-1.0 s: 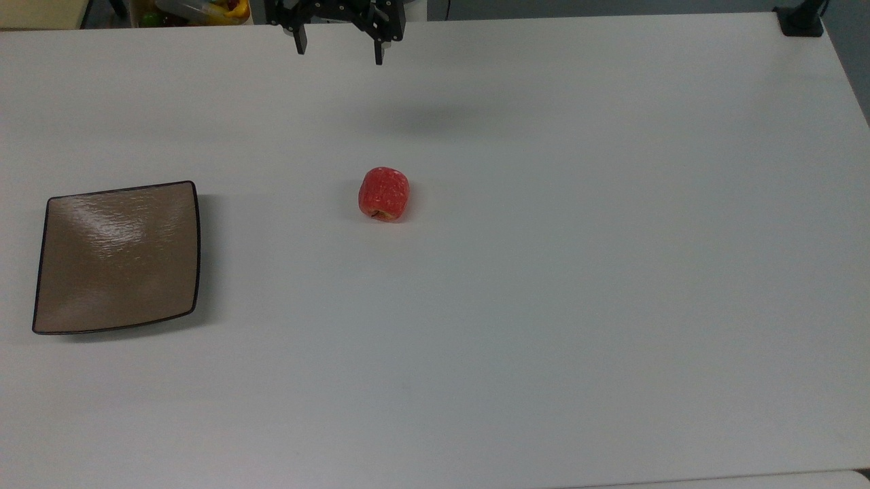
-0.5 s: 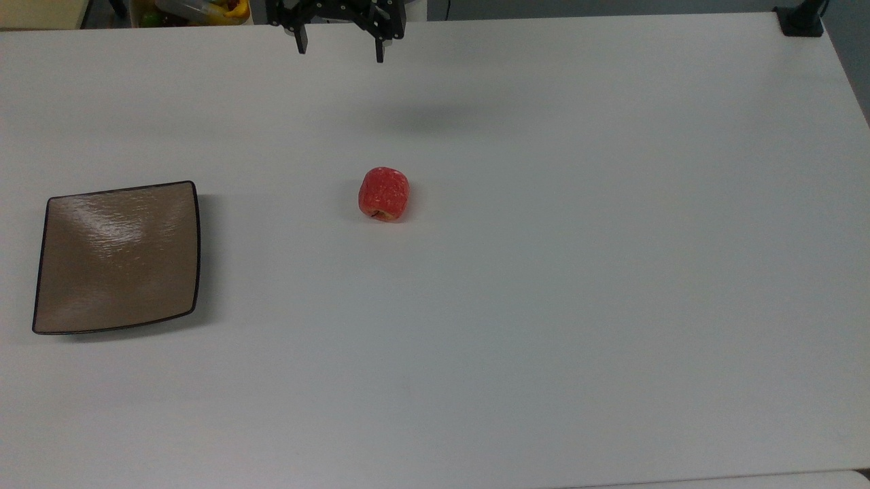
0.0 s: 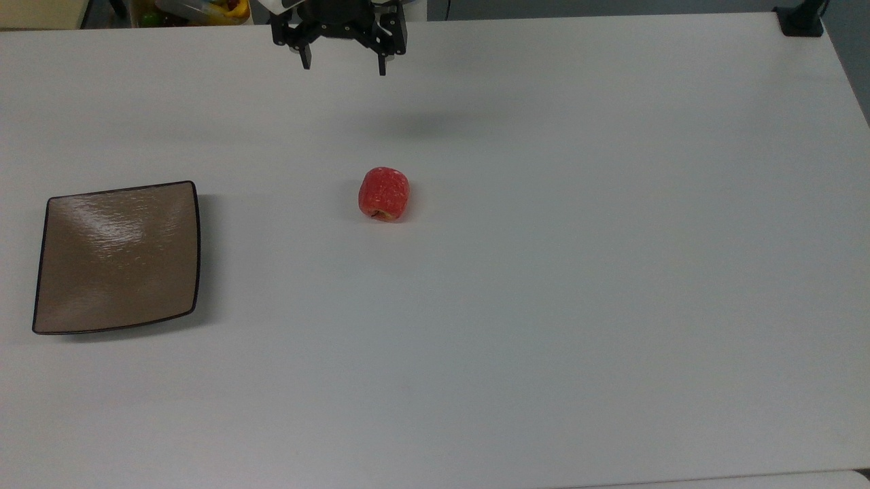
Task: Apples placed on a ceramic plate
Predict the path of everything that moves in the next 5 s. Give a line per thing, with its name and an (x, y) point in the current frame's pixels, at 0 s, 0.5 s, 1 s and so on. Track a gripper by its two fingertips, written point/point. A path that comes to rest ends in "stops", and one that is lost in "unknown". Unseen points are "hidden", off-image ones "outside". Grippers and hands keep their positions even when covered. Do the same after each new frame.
red apple: (383, 194) (383, 194) (383, 194) (383, 194) (383, 194) (377, 200) (313, 205) (205, 220) (148, 238) (74, 237) (146, 252)
gripper: (311, 66)/(380, 72) (309, 121)/(373, 113) (339, 166)/(398, 151) (346, 184)/(404, 171) (349, 190)/(405, 177) (359, 197)/(400, 190) (300, 203)/(346, 202) (181, 210)/(232, 217) (136, 225)/(187, 236) (127, 220)/(196, 235) (146, 199)/(215, 212)

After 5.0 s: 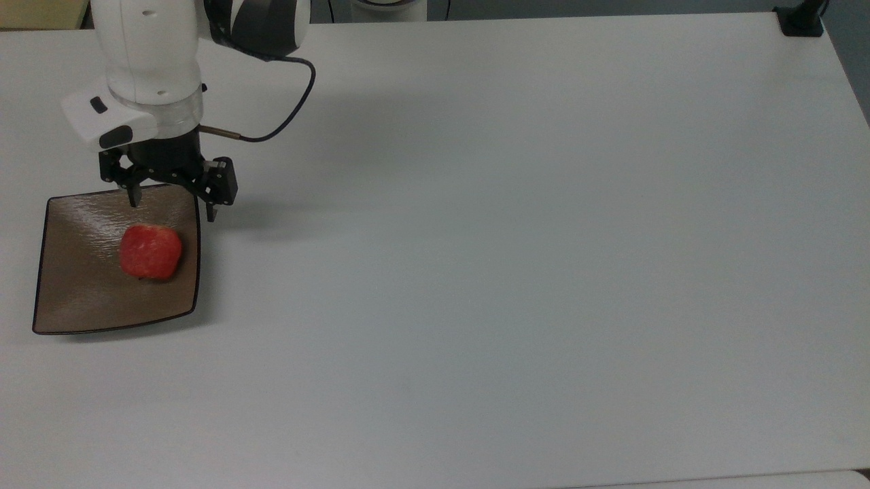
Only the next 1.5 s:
red apple: (151, 253) (99, 248) (115, 243) (106, 266)
gripper: (143, 202)/(211, 216) (219, 140)/(287, 152) (288, 101)/(357, 118) (302, 82)/(371, 98)

